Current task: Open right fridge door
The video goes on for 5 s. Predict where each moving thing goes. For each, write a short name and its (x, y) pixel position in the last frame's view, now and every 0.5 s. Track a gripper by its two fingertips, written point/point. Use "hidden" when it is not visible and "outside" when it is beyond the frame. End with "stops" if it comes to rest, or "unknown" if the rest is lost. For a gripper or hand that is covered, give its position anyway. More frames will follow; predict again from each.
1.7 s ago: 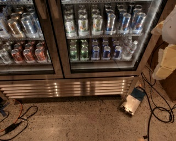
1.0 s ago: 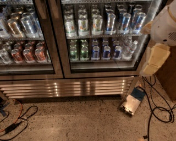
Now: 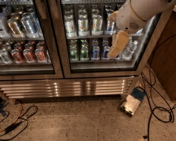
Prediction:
robot gripper: (108, 57)/(108, 18) (102, 55)/(105, 19) (94, 48)/(100, 14) (92, 43)/(99, 9) (85, 38)/(91, 6) (76, 33)/(79, 3) (67, 28)/(68, 0) (64, 21)/(67, 0) (65, 22)/(67, 0) (63, 22)/(64, 0) (56, 17)/(61, 0)

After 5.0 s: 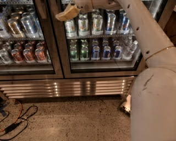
robot gripper: (56, 17)/(61, 0) (55, 18)/(59, 0) (55, 18)/(58, 0) (55, 17)/(56, 0) (53, 17)/(54, 0) (50, 17)/(51, 0) (47, 17)/(48, 1) (47, 11)/(48, 1) (48, 5)/(48, 1) (48, 4)/(48, 1) (48, 1)/(49, 0)

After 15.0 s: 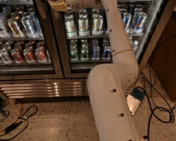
robot gripper: (48, 1)/(49, 0) (48, 1)/(49, 0) (48, 1)/(49, 0) (49, 1)/(49, 0) (49, 1)/(49, 0) (48, 1)/(49, 0) (48, 1)/(49, 0) (48, 1)/(49, 0) (48, 2)/(49, 0) (48, 7)/(49, 0) (48, 14)/(49, 0)

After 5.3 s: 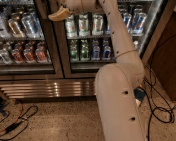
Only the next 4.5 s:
robot gripper: (49, 17)/(50, 0) (52, 6)/(54, 0) (54, 1)/(55, 0) (54, 1)/(55, 0) (54, 1)/(55, 0) (64, 0)/(65, 0) (73, 0)/(74, 0) (64, 10)/(68, 0) (66, 18)/(69, 0) (68, 15)/(72, 0)

